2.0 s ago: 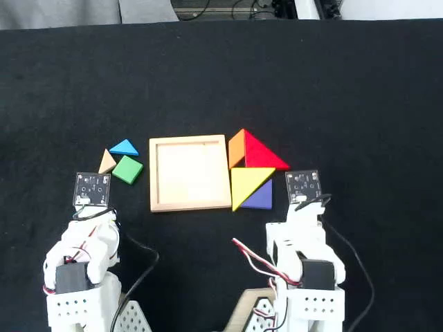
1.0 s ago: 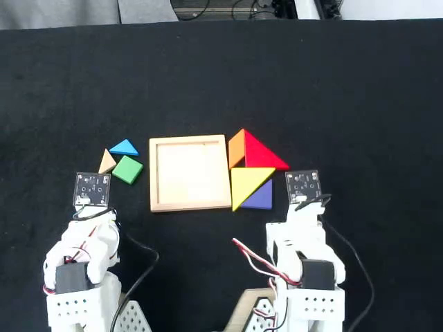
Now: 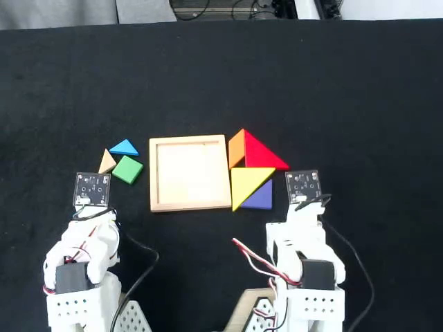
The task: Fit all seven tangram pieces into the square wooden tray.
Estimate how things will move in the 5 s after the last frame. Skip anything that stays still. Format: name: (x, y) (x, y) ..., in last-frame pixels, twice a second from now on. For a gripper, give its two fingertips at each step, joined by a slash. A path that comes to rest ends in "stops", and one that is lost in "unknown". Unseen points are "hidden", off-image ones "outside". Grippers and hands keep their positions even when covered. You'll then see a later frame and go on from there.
left gripper: (101, 225)/(105, 225) (101, 225)/(105, 225) (101, 225)/(105, 225) (101, 225)/(105, 225) (101, 225)/(105, 225) (103, 224)/(107, 225) (112, 220)/(117, 221) (114, 206)/(118, 207) (114, 189)/(118, 190) (96, 158)/(100, 159) (93, 155)/(97, 156)
right gripper: (292, 209)/(296, 209) (292, 209)/(296, 209) (292, 209)/(296, 209) (292, 209)/(296, 209) (292, 209)/(296, 209) (292, 209)/(296, 209) (291, 203)/(295, 203) (287, 175)/(291, 175) (291, 138)/(296, 138) (300, 122)/(330, 120) (308, 115)/(330, 114)

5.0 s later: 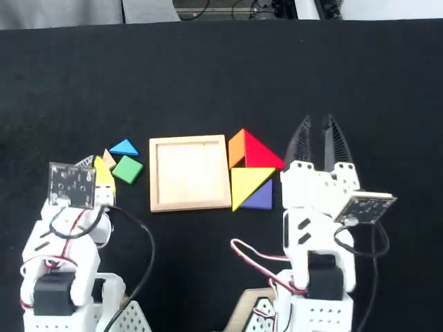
large yellow triangle: (246, 183) (246, 183) (246, 183) (246, 183) (246, 183) (246, 183) (246, 183) (246, 183) (246, 183) (246, 187) (246, 192)
left gripper: (93, 155)/(97, 156) (105, 158)/(109, 158) (111, 174)/(116, 174) (111, 178)/(116, 177) (109, 183)/(114, 183) stops
right gripper: (308, 115)/(330, 114) (289, 125)/(311, 123) (289, 127)/(311, 125) (289, 128)/(310, 124) (277, 138)/(298, 130) (260, 146)/(280, 135) (250, 153)/(271, 140) (249, 161)/(271, 144) (249, 167)/(272, 148) (248, 171)/(272, 150) (247, 176)/(272, 153)

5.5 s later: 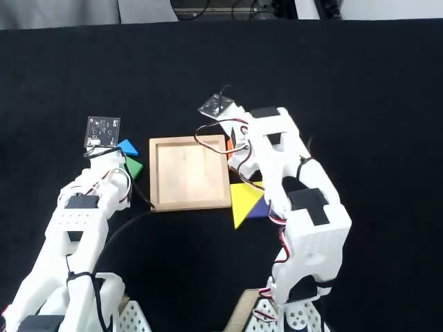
large yellow triangle: (246, 198) (246, 198) (246, 198) (245, 201) (245, 203) (245, 203) (245, 205) stops
purple triangle: (266, 207) (266, 207) (266, 207) (266, 209) (267, 210) (267, 210) (268, 212) stops
orange parallelogram: (235, 150) (234, 150) (227, 151) stops
green square: (127, 169) (127, 169) (120, 175) (116, 177) stops
right gripper: (246, 180)/(271, 155) (247, 176)/(271, 154) (248, 174)/(268, 156) (250, 176)/(268, 159) (253, 177)/(271, 159) (253, 177)/(269, 158) (257, 181)/(270, 159) stops

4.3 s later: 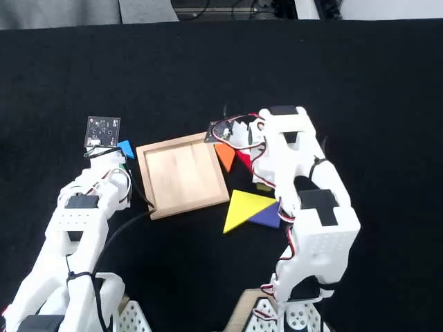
large red triangle: (261, 165) (260, 166) (260, 151) (246, 148) (213, 155) hidden (156, 176) (155, 176) (154, 176) (157, 178) (161, 181)
left gripper: (110, 185)/(115, 186) (110, 185)/(115, 186) (110, 185)/(115, 186) (99, 186)/(104, 186) (87, 188)/(92, 186) (84, 188)/(89, 187) (85, 188)/(90, 186) (77, 190)/(82, 188) (63, 193)/(66, 190) stops
right gripper: (260, 181)/(267, 157) (259, 182)/(267, 158) (255, 164)/(269, 143) (238, 158)/(257, 140) (204, 165)/(223, 147) (179, 173)/(196, 153) (169, 182)/(180, 160) (161, 186)/(173, 164) (153, 185)/(170, 165) (154, 187)/(171, 168) (154, 188)/(174, 168)

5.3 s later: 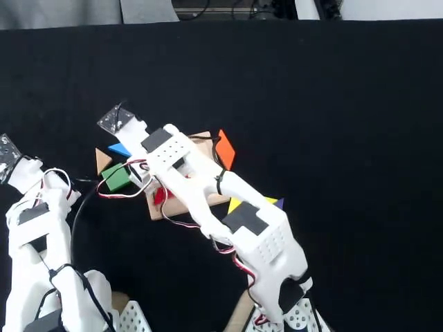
square wooden tray: (182, 176) (182, 176) (182, 176) (182, 176) (182, 176) (182, 176) (178, 181) (176, 183) (176, 183) (175, 184) (187, 178)
large red triangle: (168, 184) (179, 181) (177, 181) (166, 182) (166, 182) (166, 182) (156, 185) (153, 186) (153, 186) (152, 187) (165, 181)
left gripper: (60, 194)/(64, 192) (62, 194)/(65, 191) (64, 192)/(68, 190) (64, 192)/(68, 190) (64, 192)/(68, 190) (64, 192)/(68, 190) (64, 192)/(68, 190) (64, 192)/(68, 190) (68, 191)/(71, 188) stops
right gripper: (152, 186)/(178, 163) (174, 162)/(195, 144) (187, 167)/(206, 155) (173, 168)/(189, 156) (175, 166)/(189, 155) (185, 176)/(198, 166) (175, 181)/(187, 171) (183, 169)/(196, 159) (199, 165)/(212, 156) (202, 166)/(214, 159) (217, 158)/(226, 155)

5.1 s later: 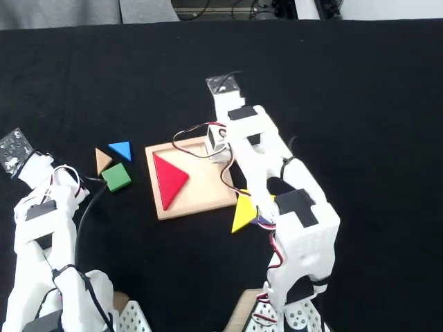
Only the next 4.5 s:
purple triangle: (272, 216) (272, 216) (272, 216) (272, 216) (272, 216) (272, 216) (272, 216) hidden (282, 232) (282, 232)
right gripper: (220, 156)/(229, 154) (219, 152)/(229, 151) (219, 150)/(236, 145) (242, 175)/(256, 160) (258, 202)/(263, 180) (258, 216)/(257, 190) (261, 217)/(253, 191) (263, 218)/(249, 191) stops

